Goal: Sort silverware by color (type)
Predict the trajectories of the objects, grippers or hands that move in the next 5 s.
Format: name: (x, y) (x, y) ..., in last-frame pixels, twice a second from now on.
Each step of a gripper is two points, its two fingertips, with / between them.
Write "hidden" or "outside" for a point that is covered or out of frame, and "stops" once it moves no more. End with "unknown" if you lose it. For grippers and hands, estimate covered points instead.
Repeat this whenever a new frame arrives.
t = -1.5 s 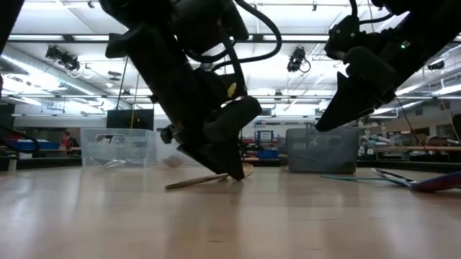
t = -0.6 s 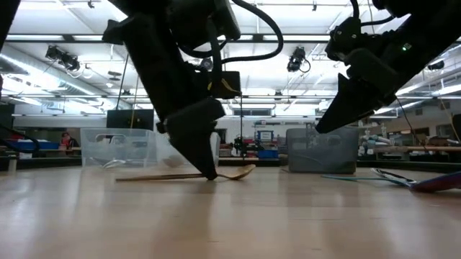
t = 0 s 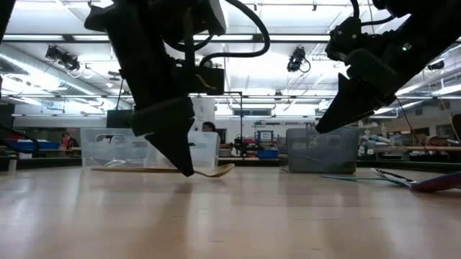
wooden spoon: (170, 170) (171, 141) (171, 112) (176, 100) (182, 99) (191, 116) (189, 138) (182, 157) (180, 161) stops
robot's left gripper: (188, 176)/(188, 177) (192, 137)/(192, 137) (197, 100)/(197, 100) (190, 104)/(190, 104) (194, 97)/(195, 97) (200, 116)/(200, 116) (203, 135)/(203, 135) (199, 148)/(200, 147) (193, 146)/(201, 146) (202, 113)/(209, 111) (243, 73)/(245, 68)
robot's right gripper: (318, 129)/(323, 130) (317, 129)/(322, 130) (316, 126)/(321, 127) (315, 121)/(319, 122) (314, 119)/(318, 121) (312, 116)/(316, 119) (309, 114)/(313, 117) (310, 116)/(314, 118) (310, 116)/(314, 118) (310, 116)/(314, 118) (315, 117)/(318, 118)

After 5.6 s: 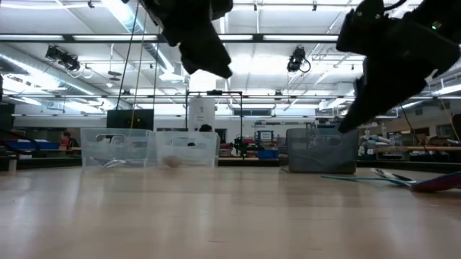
silver spoon with pale handle: (413, 181) (413, 181) (413, 181) (413, 181) (413, 181) (415, 180) (419, 178) (423, 177) (425, 174) (418, 164) (385, 142)
robot's left gripper: (229, 75)/(228, 63) (211, 114)/(205, 110) (225, 116)/(222, 112) (227, 118)/(225, 115) (229, 118)/(228, 116) (228, 119)/(226, 117) (224, 122)/(222, 120) (211, 125)/(207, 122) (230, 111)/(227, 107) (241, 103)/(240, 97) (271, 120)/(274, 118)
robot's right gripper: (340, 127)/(338, 129) (397, 156)/(391, 155) (429, 165)/(423, 162) (446, 185)/(438, 176) (449, 184)/(443, 176) (431, 163)/(425, 161) (433, 188)/(428, 181) (453, 189)/(447, 184) (435, 181)/(434, 180) (412, 164)/(412, 164) (357, 136)/(357, 136)

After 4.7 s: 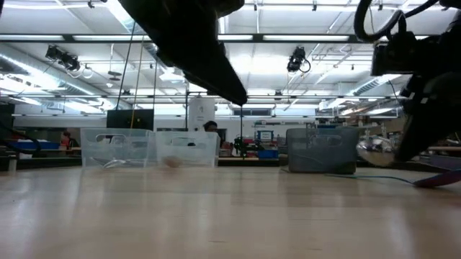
silver spoon with pale handle: (413, 158) (366, 132) (337, 101) (308, 71) (293, 51) (288, 45) (267, 43) (224, 48) (185, 64) (156, 85) (135, 107)
iridescent purple-blue spoon: (415, 180) (403, 178) stops
robot's left gripper: (244, 103)/(243, 97) (272, 118)/(273, 117) (258, 138)/(262, 134) (280, 107)/(293, 86) (298, 75)/(313, 48) (310, 63)/(312, 58) (294, 60)/(296, 57) (238, 72)/(240, 70) (172, 93)/(173, 93) (133, 106)/(134, 107) (120, 127)/(121, 128)
robot's right gripper: (402, 159)/(402, 159) (332, 121)/(332, 121) (295, 79)/(295, 79) (276, 53)/(276, 53) (278, 22)/(278, 22) (275, 17)/(275, 17) (285, 17)/(286, 28) (295, 46)/(299, 56) (294, 67)/(296, 78) (293, 70)/(295, 81) (293, 72)/(294, 83)

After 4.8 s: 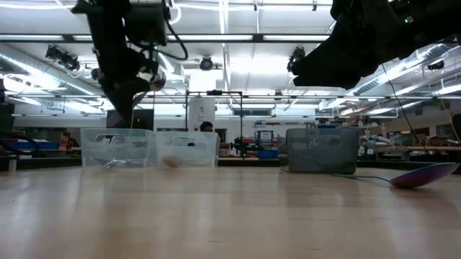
silver spoon with pale handle: (138, 98) (130, 120) (122, 142) (115, 160) (114, 161) stops
robot's left gripper: (126, 118)/(128, 119) (121, 139)/(123, 139) (107, 165)/(109, 165) (106, 164)/(111, 165) (118, 139)/(126, 138) (153, 124)/(160, 121) (183, 105)/(191, 101) (190, 81)/(195, 74) (211, 86)/(213, 83) (213, 97)/(217, 95) (205, 98)/(205, 92)
robot's right gripper: (293, 72)/(294, 83) (291, 73)/(293, 84) (290, 73)/(291, 85) (290, 74)/(292, 86) (290, 74)/(292, 86) (296, 86)/(297, 97) (322, 113)/(324, 120) (357, 164)/(357, 162) (371, 164)/(374, 159) (370, 168)/(378, 165) (388, 190)/(391, 186)

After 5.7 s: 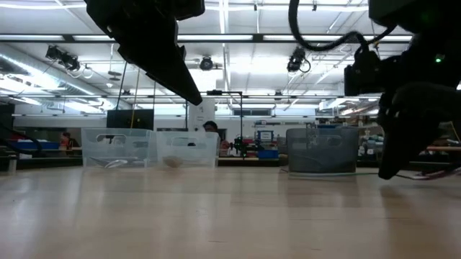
iridescent purple-blue spoon: (389, 173) (377, 157) (343, 111) (323, 89) (311, 93) (308, 118) (317, 140) (324, 155) (325, 159) stops
robot's left gripper: (199, 102)/(198, 97) (200, 103)/(199, 98) (201, 103)/(199, 99) (201, 103)/(200, 98) (202, 102)/(199, 99) (201, 103)/(200, 99) (204, 104)/(204, 100) (206, 101)/(202, 99) (188, 69)/(183, 65) (155, 77)/(150, 73) (134, 84)/(130, 80)
robot's right gripper: (384, 177)/(384, 177) (373, 161)/(373, 160) (337, 109)/(337, 110) (316, 85)/(316, 85) (308, 93)/(308, 94) (305, 119)/(305, 119) (316, 134)/(316, 134) (315, 134)/(320, 136) (315, 83)/(317, 87) (338, 56)/(338, 61) (357, 46)/(356, 52)

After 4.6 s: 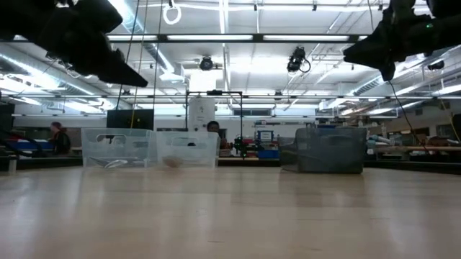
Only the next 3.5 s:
robot's left gripper: (147, 83)/(142, 79) (134, 77)/(130, 72) (129, 77)/(127, 72) (131, 65)/(129, 56) stops
robot's right gripper: (342, 53)/(342, 59) (359, 41)/(359, 47) (348, 67)/(348, 70) (348, 71)/(348, 73) stops

